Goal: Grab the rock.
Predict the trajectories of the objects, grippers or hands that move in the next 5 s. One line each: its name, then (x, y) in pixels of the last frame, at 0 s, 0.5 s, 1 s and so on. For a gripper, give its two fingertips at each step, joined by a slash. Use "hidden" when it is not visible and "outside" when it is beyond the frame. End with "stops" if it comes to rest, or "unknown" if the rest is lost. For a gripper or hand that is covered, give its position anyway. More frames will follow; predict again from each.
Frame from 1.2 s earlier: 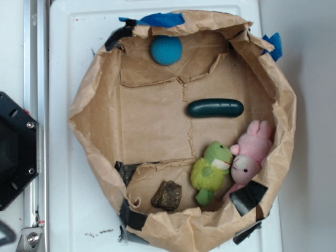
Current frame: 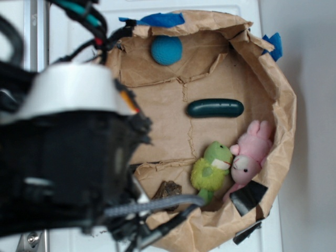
black robot gripper: (129, 192)/(108, 139) (175, 171)/(150, 121) (202, 159)/(176, 110) (200, 161)/(175, 112) (198, 162)/(173, 111) (198, 159)/(172, 108) (177, 185)/(158, 137) (172, 207)/(152, 155) (181, 210)/(159, 157) (174, 217)/(146, 169) (174, 221)/(140, 178)

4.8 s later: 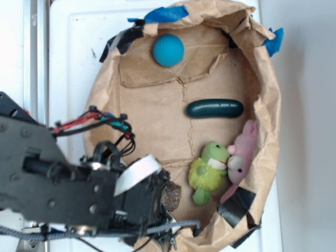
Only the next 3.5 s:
green plush frog: (208, 172) (208, 172) (204, 172) (203, 170) (207, 168) (209, 166) (209, 155) (205, 154)
pink plush bunny: (247, 156) (246, 157) (242, 157) (239, 155) (244, 153) (244, 151) (245, 144) (244, 143)
brown paper bag: (183, 131) (182, 132) (177, 132) (176, 132) (182, 130) stops
black robot gripper: (169, 222)/(138, 176) (179, 221)/(143, 181) (184, 218)/(145, 185) (183, 213)/(152, 187) (178, 204)/(160, 186) (181, 197)/(162, 179) (180, 162)/(165, 142) (177, 129)/(163, 108)

